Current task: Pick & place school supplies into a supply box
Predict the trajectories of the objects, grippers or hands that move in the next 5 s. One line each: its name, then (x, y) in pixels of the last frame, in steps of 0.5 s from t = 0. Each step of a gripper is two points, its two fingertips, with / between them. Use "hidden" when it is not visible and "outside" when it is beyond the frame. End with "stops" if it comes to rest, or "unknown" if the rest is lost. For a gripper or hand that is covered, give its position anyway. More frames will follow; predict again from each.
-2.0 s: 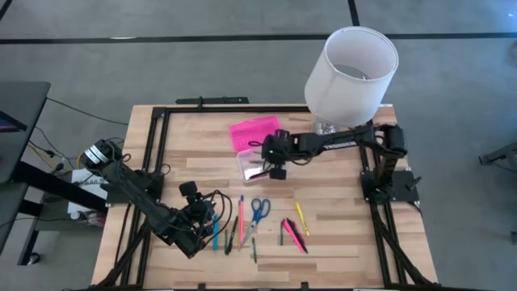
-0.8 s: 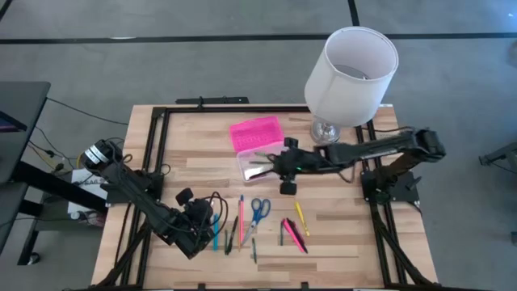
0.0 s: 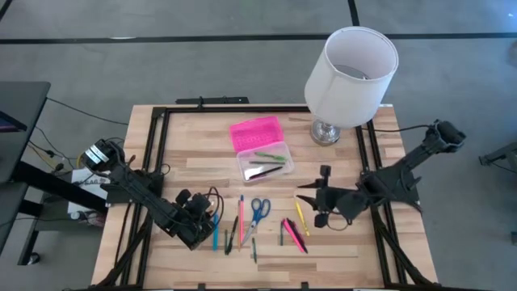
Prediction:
robot's left gripper: (208, 207)/(212, 212) (208, 208)/(212, 214) (202, 211)/(207, 216) (198, 214)/(203, 219) (198, 221)/(202, 226) (199, 221)/(200, 223) (201, 212)/(202, 215) (202, 204)/(202, 206) stops

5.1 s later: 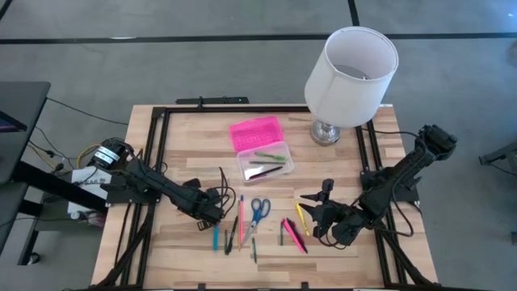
robot's left gripper: (203, 203)/(203, 204) (204, 200)/(204, 201) (224, 185)/(224, 185) (255, 159)/(256, 160) (267, 149)/(268, 149) (266, 154)/(266, 155) (260, 154)/(262, 159) (245, 168)/(246, 174) (232, 188)/(233, 194) (230, 196)/(231, 202) (230, 196)/(230, 202)
robot's right gripper: (299, 204)/(301, 197) (299, 203)/(301, 197) (299, 203)/(301, 197) (301, 202)/(303, 195) (302, 201)/(303, 195) (302, 201)/(303, 195) (302, 201)/(303, 195) (298, 207)/(301, 201) (299, 214)/(303, 209) (299, 215)/(303, 210) (304, 219)/(307, 214)

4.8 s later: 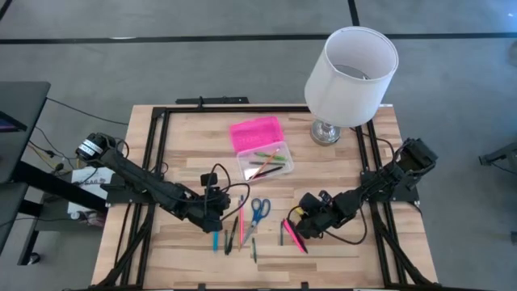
yellow pen: (306, 218) (309, 218) (309, 217) (309, 217) (307, 217) (296, 208) (280, 181) (275, 166) (272, 154) (269, 158) (266, 161)
robot's left gripper: (230, 196)/(230, 202) (230, 196)/(230, 202) (230, 196)/(231, 202) (230, 194)/(231, 201) (230, 194)/(231, 201) (228, 194)/(229, 200) (219, 199)/(220, 205) (216, 203)/(217, 209) (216, 203)/(217, 209) (216, 203)/(217, 209) (214, 209)/(216, 214)
robot's right gripper: (302, 218)/(305, 213) (307, 218)/(309, 213) (308, 215)/(309, 214) (308, 214)/(308, 213) (307, 213)/(308, 213) (292, 208)/(292, 207) (275, 177)/(275, 176) (273, 158)/(273, 157) (271, 156)/(271, 155) stops

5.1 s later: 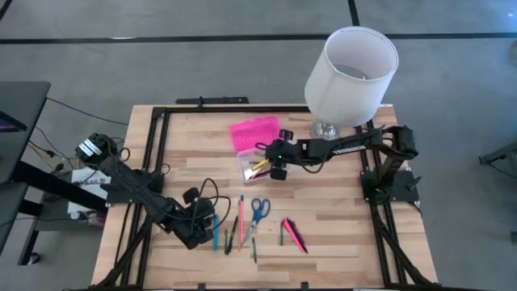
robot's left gripper: (214, 212)/(216, 217) (220, 224)/(222, 230) (216, 224)/(220, 228) (216, 222)/(220, 228) (212, 220)/(218, 227) (213, 224)/(218, 231) (210, 227)/(216, 233) (202, 228)/(206, 235) (204, 227)/(205, 229) (205, 223)/(206, 226) (213, 205)/(214, 208)
robot's right gripper: (269, 156)/(271, 150) (271, 164)/(272, 158) (284, 176)/(284, 169) (285, 184)/(285, 177) (286, 186)/(286, 179) stops

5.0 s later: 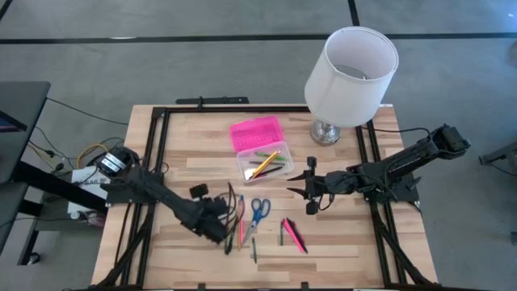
robot's left gripper: (213, 205)/(214, 208) (241, 169)/(242, 172) (262, 150)/(263, 153) (262, 148)/(263, 151) (261, 145)/(264, 152) (245, 171)/(246, 179) (236, 187)/(237, 195) (235, 191)/(237, 199) stops
robot's right gripper: (287, 188)/(287, 181) (288, 189)/(288, 182) (288, 189)/(288, 182) (288, 189)/(288, 182) (289, 192)/(289, 185) (296, 211)/(297, 205) (292, 226)/(294, 220) (297, 229)/(299, 223) (297, 230)/(299, 224) (295, 231)/(297, 225) (299, 229)/(301, 223)

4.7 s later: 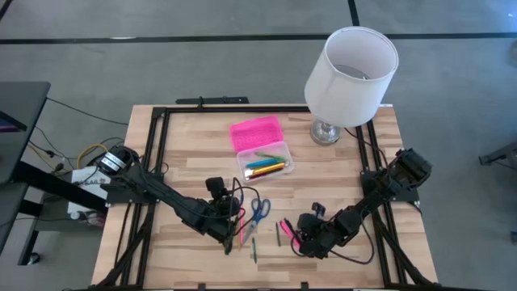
robot's right gripper: (297, 230)/(299, 224) (304, 222)/(306, 216) (337, 195)/(341, 190) (347, 192)/(351, 188) (347, 191)/(351, 188) (348, 190)/(349, 187) (355, 189)/(356, 185) (356, 190)/(357, 186) (358, 195)/(359, 192) (356, 197)/(358, 194) (350, 201)/(351, 198)

